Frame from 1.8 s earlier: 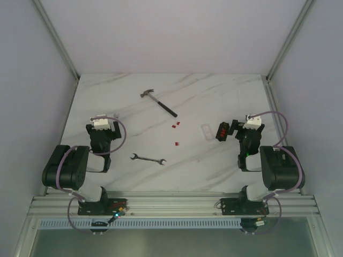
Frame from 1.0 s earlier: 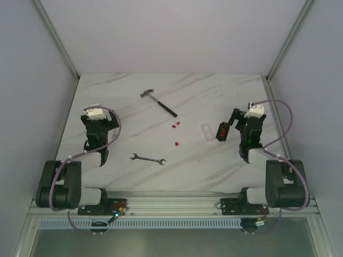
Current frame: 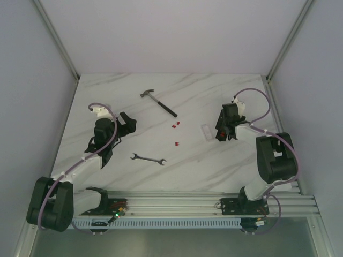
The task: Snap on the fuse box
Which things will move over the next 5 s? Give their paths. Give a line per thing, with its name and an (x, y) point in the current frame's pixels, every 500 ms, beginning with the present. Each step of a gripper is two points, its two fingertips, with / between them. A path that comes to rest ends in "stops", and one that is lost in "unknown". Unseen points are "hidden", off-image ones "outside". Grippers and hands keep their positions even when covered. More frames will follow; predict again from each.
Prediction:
black fuse box: (222, 132) (223, 133) (212, 138) (201, 143) (191, 146) (185, 146) (183, 145) (183, 146) (180, 150) (178, 153) (178, 153)
robot's left gripper: (120, 125)/(135, 120) (125, 126)/(139, 122) (127, 127)/(142, 123) (130, 129)/(144, 126) (132, 128)/(145, 125) (133, 129)/(146, 126) (130, 130)/(144, 126) stops
robot's right gripper: (221, 126)/(233, 130) (221, 129)/(228, 130) (196, 131)/(204, 130) (186, 142)/(199, 141) (184, 152)/(201, 149) (170, 158)/(185, 152) (170, 141)/(182, 132) (175, 138)/(189, 132) (174, 152)/(186, 145) (172, 137)/(179, 131) (172, 143)/(176, 140)

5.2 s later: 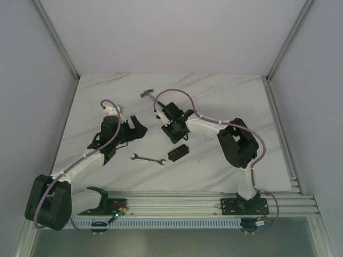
robot's left gripper: (132, 132)/(146, 129) (142, 136)/(157, 137) (159, 141)/(173, 150) (169, 146)/(179, 156) (167, 147)/(173, 153) (163, 151)/(170, 157) (157, 146)/(169, 155) (150, 136)/(165, 140) (149, 138)/(165, 141) (150, 138)/(165, 140) (149, 136)/(164, 138)
robot's right gripper: (174, 142)/(177, 139) (186, 132)/(189, 131) (188, 126)/(195, 124) (192, 129)/(202, 126) (190, 130)/(200, 127) (186, 130)/(195, 127) (185, 131)/(195, 128) (187, 132)/(196, 129) (187, 133)/(196, 131) (181, 135)/(189, 132) (180, 133)/(187, 130)

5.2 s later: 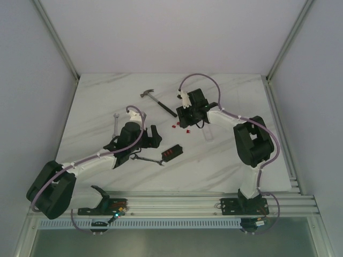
robot's left gripper: (145, 136)/(161, 138) (143, 138)/(158, 139) (143, 139)/(158, 140) (143, 139)/(158, 139) (143, 139)/(158, 139) (143, 139)/(158, 139) (145, 139)/(160, 139) (146, 139)/(161, 139) (146, 139)/(161, 139) (148, 138)/(162, 138) (158, 127)/(172, 129)
robot's right gripper: (180, 126)/(188, 122) (181, 133)/(188, 129) (183, 136)/(190, 133) (183, 135)/(189, 134) (184, 134)/(189, 132) (184, 133)/(188, 132) (184, 133)/(188, 132) (184, 135)/(189, 133) (184, 135)/(189, 134) (185, 134)/(188, 133) (181, 121)/(185, 121)

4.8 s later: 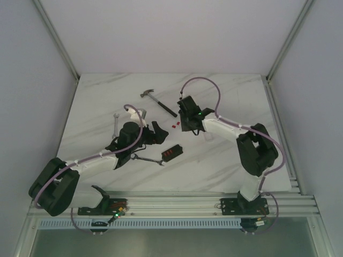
robot's left gripper: (154, 132)/(167, 132) (165, 125)/(176, 127) (173, 121)/(179, 123) (176, 120)/(179, 121) (177, 121)/(177, 121) (177, 121)/(177, 121) (173, 122)/(173, 122) (177, 126)/(177, 126) (179, 129)/(179, 129) stops
robot's right gripper: (184, 128)/(187, 127) (179, 117)/(182, 117) (177, 117)/(181, 117) (176, 117)/(179, 117) (176, 118)/(178, 118) (173, 119)/(179, 119) (179, 122)/(186, 117) (181, 127)/(183, 120) (181, 131)/(181, 125) (181, 131)/(181, 128) (181, 130)/(181, 129)

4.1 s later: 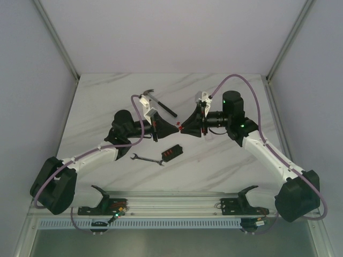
small red blade fuse: (180, 128) hidden hidden hidden hidden hidden hidden hidden hidden hidden (174, 149)
robot's left gripper: (179, 129)/(179, 129) (180, 130)/(180, 130) (180, 130)/(180, 130) (168, 127)/(172, 132) (158, 139)/(168, 142) (157, 148)/(167, 148) (158, 152)/(165, 151) stops
robot's right gripper: (181, 131)/(181, 125) (181, 131)/(181, 128) (181, 130)/(181, 129) (178, 131)/(179, 131) (176, 137)/(177, 136) (174, 143)/(175, 143) (174, 146)/(175, 146) stops

